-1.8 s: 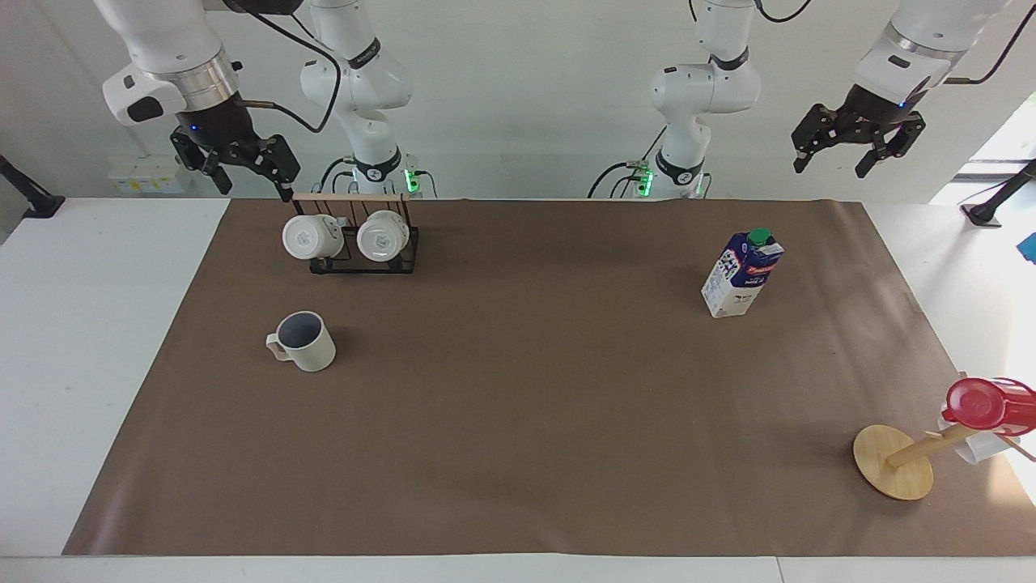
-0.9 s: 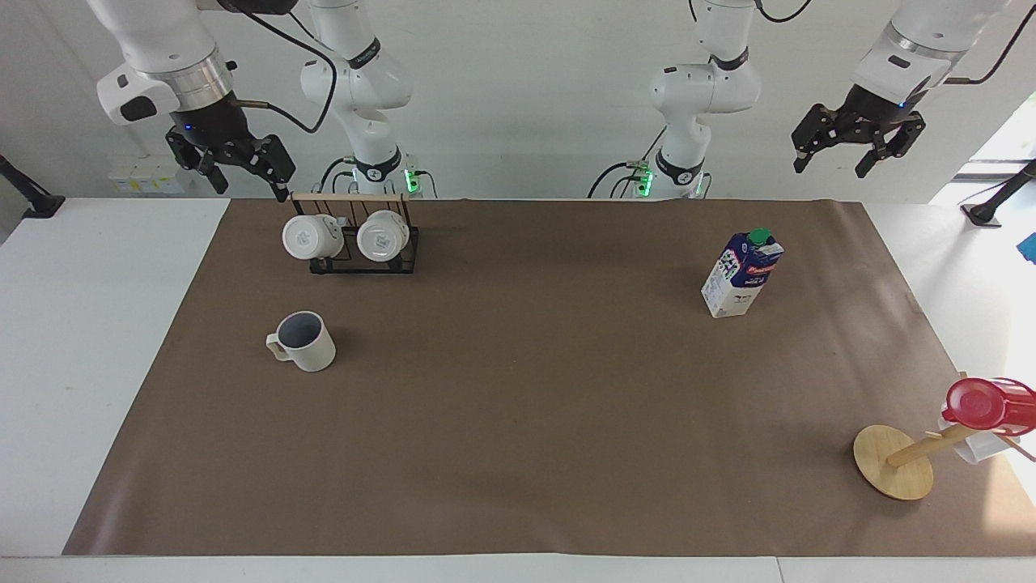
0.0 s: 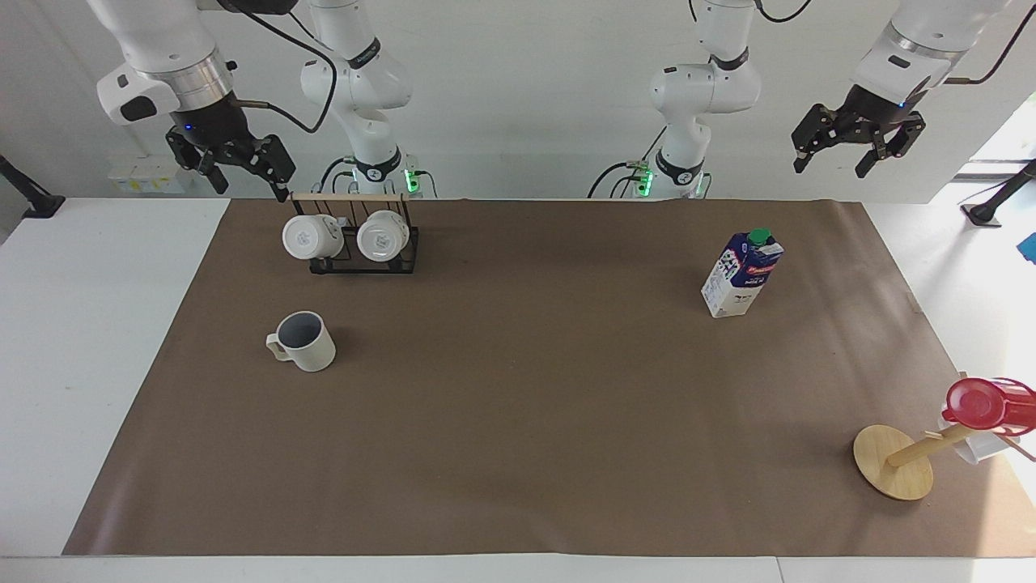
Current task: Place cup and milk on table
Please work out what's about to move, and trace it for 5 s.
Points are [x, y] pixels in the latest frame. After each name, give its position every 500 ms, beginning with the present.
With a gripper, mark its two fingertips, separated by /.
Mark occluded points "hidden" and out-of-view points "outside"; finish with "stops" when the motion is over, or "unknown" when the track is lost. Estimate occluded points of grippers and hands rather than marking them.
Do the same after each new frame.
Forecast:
robot's right gripper: [224, 189]/[281, 198] [224, 189]/[281, 198] [224, 189]/[281, 198] [224, 189]/[281, 198] [221, 194]/[278, 203] [235, 230]/[289, 238] [257, 275]/[307, 283] [277, 312]/[324, 318] [291, 324]/[337, 329] [298, 341]/[342, 344] [315, 346]/[331, 347]

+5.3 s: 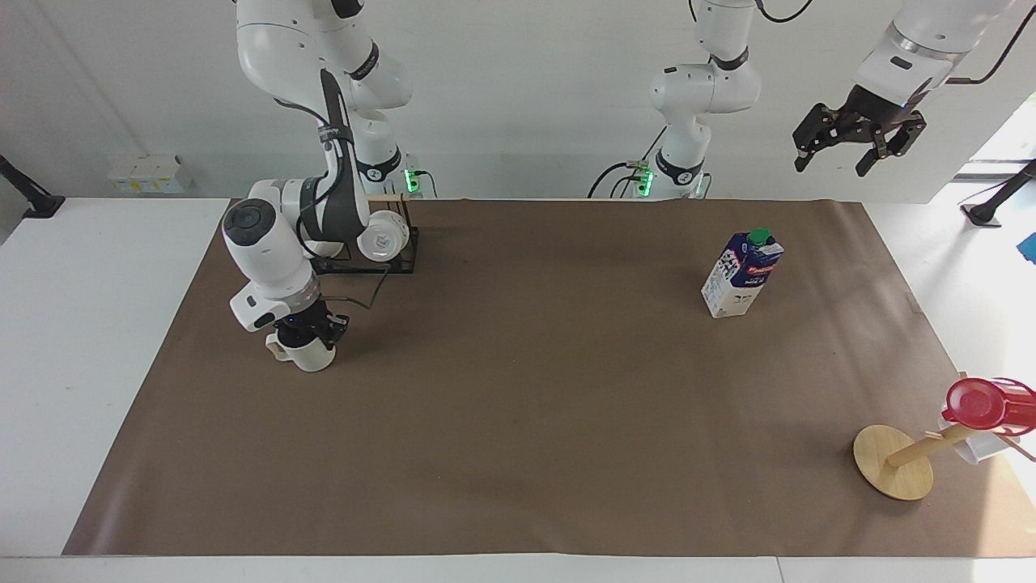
white mug with dark interior: [303, 340] [322, 343] [386, 327] [421, 315] [491, 295] [552, 303] [557, 303] stops
robot's left gripper: [803, 167]/[860, 171] [803, 167]/[860, 171] [803, 167]/[860, 171] [801, 169]/[857, 172] [795, 170]/[850, 174] [793, 170]/[847, 174] [788, 172]/[842, 176] [776, 192]/[829, 195] [758, 226]/[807, 228] [748, 241]/[796, 242] [739, 254]/[785, 255]
robot's right gripper: [320, 346]/[322, 346] [338, 344]/[340, 345] [403, 332]/[405, 332] [474, 302]/[477, 302] [535, 303]/[537, 303] [573, 310]/[575, 310] [577, 311]/[579, 311] [577, 316]/[579, 316] [565, 315]/[585, 319] [559, 305]/[603, 312] [513, 288]/[562, 299]

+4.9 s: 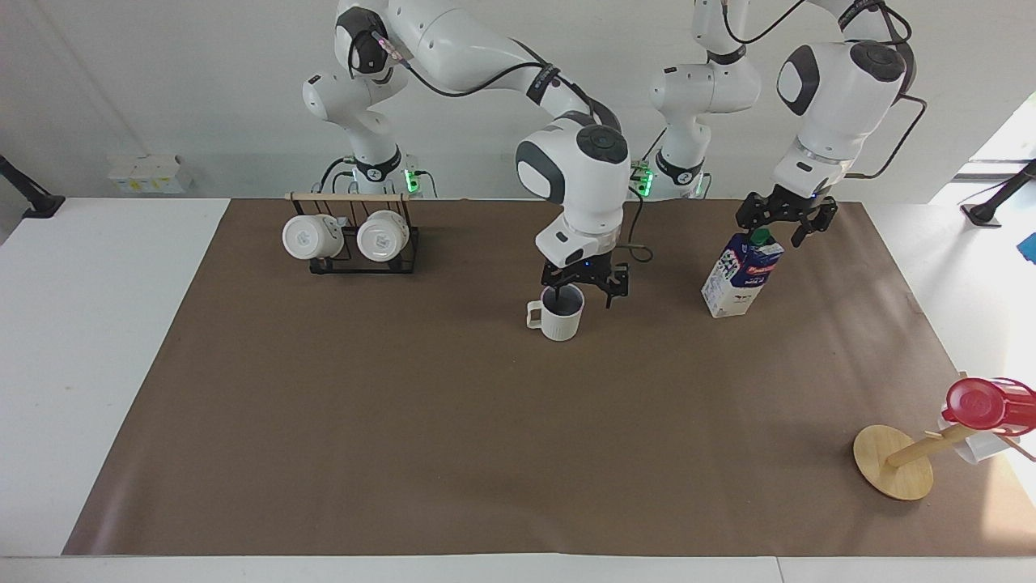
blue and white milk carton: [741, 272] [741, 272] [741, 272] [735, 273] [695, 279] [636, 285] [625, 291] [628, 294] stops
robot's left gripper: [740, 253]/[786, 254] [741, 257]/[780, 257] [745, 259]/[771, 259] [738, 257]/[762, 257] [681, 261]/[705, 260] [624, 272]/[646, 271] [624, 279]/[646, 277] [627, 285]/[647, 283] [622, 287]/[649, 284] [616, 277]/[663, 272] [664, 236]/[716, 230]
robot's right gripper: [529, 292]/[578, 301] [430, 263]/[479, 277] [316, 236]/[368, 250] [259, 206]/[315, 217] [242, 197]/[300, 205] [233, 200]/[294, 206] stops

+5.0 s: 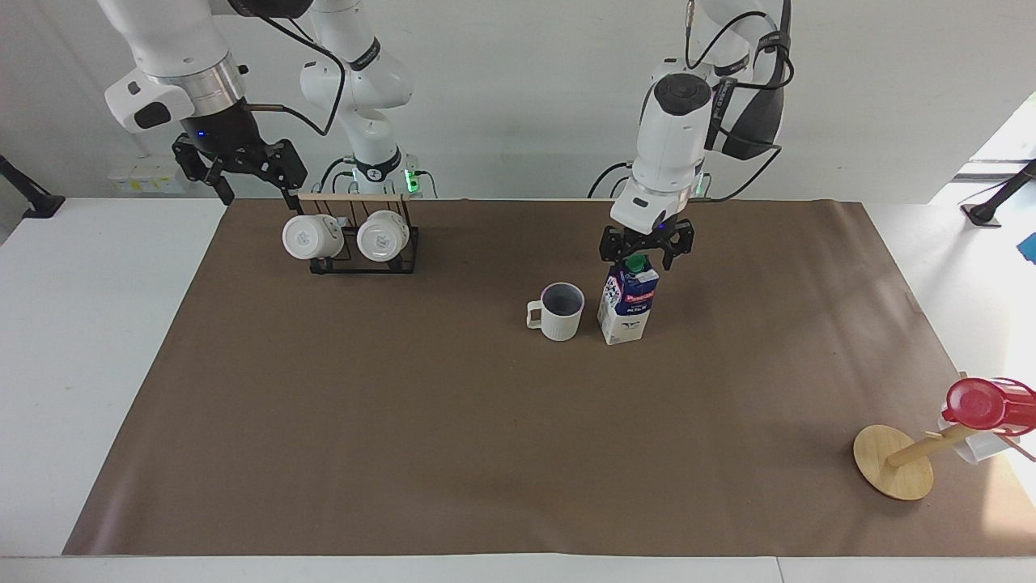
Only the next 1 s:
robot's left gripper: [660, 237]/[712, 230] [758, 215]/[813, 210] [787, 205]/[842, 201]

